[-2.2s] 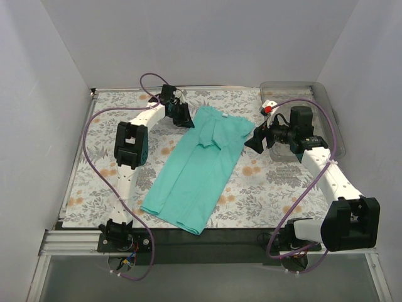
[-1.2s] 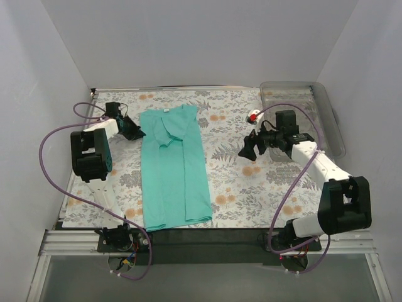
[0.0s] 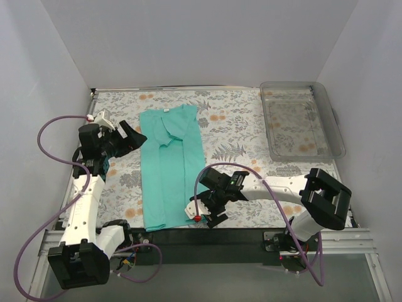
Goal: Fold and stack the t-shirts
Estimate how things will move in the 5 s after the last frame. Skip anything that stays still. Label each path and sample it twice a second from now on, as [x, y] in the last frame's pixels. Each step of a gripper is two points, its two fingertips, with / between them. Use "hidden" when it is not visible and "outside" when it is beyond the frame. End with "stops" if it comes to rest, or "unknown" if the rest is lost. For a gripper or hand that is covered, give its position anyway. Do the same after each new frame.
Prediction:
teal t-shirt: [174, 167] [174, 167] [174, 167] [174, 167] [174, 167] [176, 164] [187, 154] [189, 152] stops
robot's left gripper: [132, 144]/[146, 137] [133, 154]/[146, 145] [136, 145]/[147, 135] [136, 134]/[146, 125] [139, 124]/[144, 120] [144, 120]/[145, 118] [154, 111]/[155, 110] [150, 110]/[157, 102] [156, 119]/[174, 132] [174, 169]/[180, 192] [176, 196]/[178, 210]
robot's right gripper: [210, 223]/[200, 208] [213, 212]/[205, 196] [198, 125]/[207, 120] [192, 125]/[200, 125] [195, 123]/[199, 124] [198, 120]/[200, 120] [209, 104]/[212, 104] [213, 108]/[222, 106] [227, 158]/[226, 133] [229, 201]/[220, 182] [225, 198]/[218, 181]

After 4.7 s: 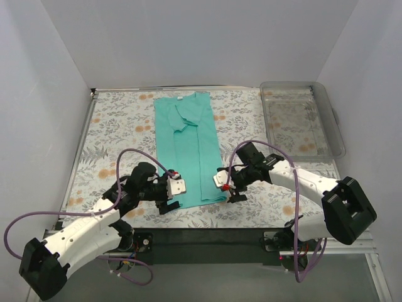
teal t-shirt: [189, 152] [189, 152] [189, 152] [189, 152] [189, 152] [189, 152] [188, 152] [188, 146] [187, 141] [187, 138] [187, 135]
robot's left gripper: [177, 186]/[180, 206] [176, 198]/[177, 210] [175, 200]/[176, 211] [177, 204]/[177, 208] [177, 204]/[177, 207] [176, 204]/[177, 207] [177, 204]/[177, 207] [180, 196]/[180, 198] [180, 170]/[181, 173] [175, 150]/[176, 152] [173, 144]/[174, 146]
robot's right gripper: [227, 201]/[219, 183] [225, 198]/[218, 181] [224, 198]/[218, 181] [222, 204]/[214, 189] [220, 206]/[214, 192] [219, 202]/[217, 196] [217, 198]/[216, 197] [213, 185]/[213, 184] [213, 166]/[213, 165] [207, 152]/[207, 151] [208, 146]/[208, 145]

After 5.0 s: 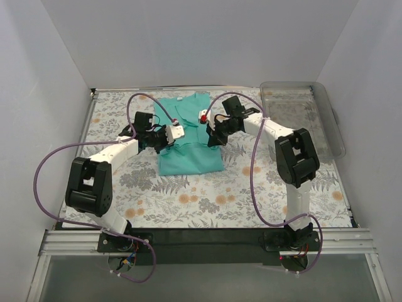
teal t-shirt: [187, 135] [187, 133] [187, 131] [187, 130] [186, 127] stops
robot's left gripper: [173, 143]/[174, 145] [171, 135]/[172, 137] [171, 136]/[172, 138] [170, 135]/[171, 136] [168, 131]/[169, 132] [166, 129]/[169, 135] [157, 113]/[167, 123] [157, 110]/[164, 113] [170, 133]/[172, 133] [165, 131]/[167, 131] [154, 124]/[164, 125]
robot's right gripper: [208, 146]/[208, 145] [205, 138]/[206, 137] [206, 134]/[206, 133] [207, 132]/[207, 131] [204, 124]/[204, 123] [205, 123]/[207, 120] [203, 116]/[213, 109] [204, 121]/[207, 115] [208, 142]/[209, 140] stops

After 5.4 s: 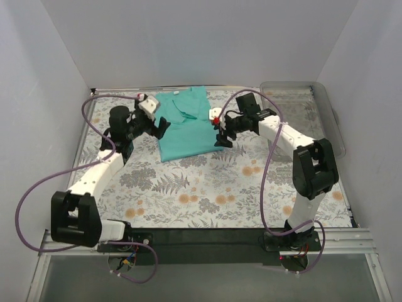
teal t-shirt: [185, 125] [185, 125] [185, 125] [189, 132] [200, 150] [204, 157] stops
robot's left gripper: [156, 111]/[171, 123] [170, 153]/[176, 168] [171, 153]/[176, 163] [176, 161]/[177, 163] [188, 193]/[188, 195] [184, 181]/[188, 202] [182, 190]/[185, 207] [184, 185]/[187, 203] [194, 192]/[196, 209] [198, 194]/[199, 203] [199, 195]/[199, 198]
robot's right gripper: [214, 145]/[214, 130] [221, 158]/[216, 145] [219, 154]/[215, 144] [218, 151]/[218, 150] [239, 187]/[238, 185] [243, 193]/[237, 178] stops

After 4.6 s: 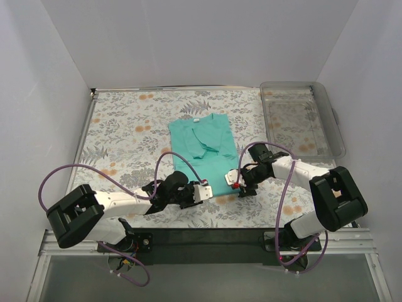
teal t-shirt: [204, 157] [204, 157] [204, 157] [203, 157] [203, 154] [203, 150] [203, 148] [203, 146] [203, 144] [202, 139] [200, 134]
robot's left gripper: [198, 194]/[199, 201] [199, 195]/[199, 198] [198, 196]/[198, 199] [198, 195]/[198, 197] [197, 183]/[198, 186] [195, 168]/[195, 171] [190, 152]/[190, 154] [187, 138]/[187, 140] [185, 130]/[186, 132] [183, 123]/[184, 125] [183, 122]/[183, 124]
robot's right gripper: [238, 196]/[233, 183] [241, 194]/[237, 181] [240, 190]/[238, 187] [239, 187]/[238, 186] [237, 178]/[236, 177] [233, 166]/[233, 165] [229, 148]/[229, 147] [226, 135]/[226, 133] [223, 127]/[223, 126] [220, 121]/[220, 120] [217, 114]/[218, 114]

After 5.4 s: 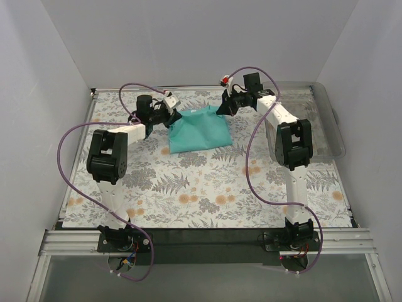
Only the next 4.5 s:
teal t-shirt: [199, 130] [198, 129] [197, 127] [198, 134] [201, 152] [205, 167] [205, 167] [203, 164] [201, 162] [200, 161]
robot's left gripper: [181, 115]/[182, 117] [181, 114]/[182, 116] [180, 120]/[181, 122] [187, 147]/[188, 149] [193, 172]/[193, 174] [191, 177]/[192, 180] [190, 171]/[191, 174] [190, 160]/[191, 162] [185, 156]/[186, 158] [179, 152]/[180, 154]
robot's right gripper: [217, 113]/[217, 112] [217, 108]/[217, 107] [220, 121]/[220, 120] [227, 144]/[227, 142] [236, 168]/[236, 166] [235, 161]/[235, 159] [228, 148]/[228, 147] [225, 140]/[225, 139] [221, 135]/[221, 134] [215, 131]/[215, 130]

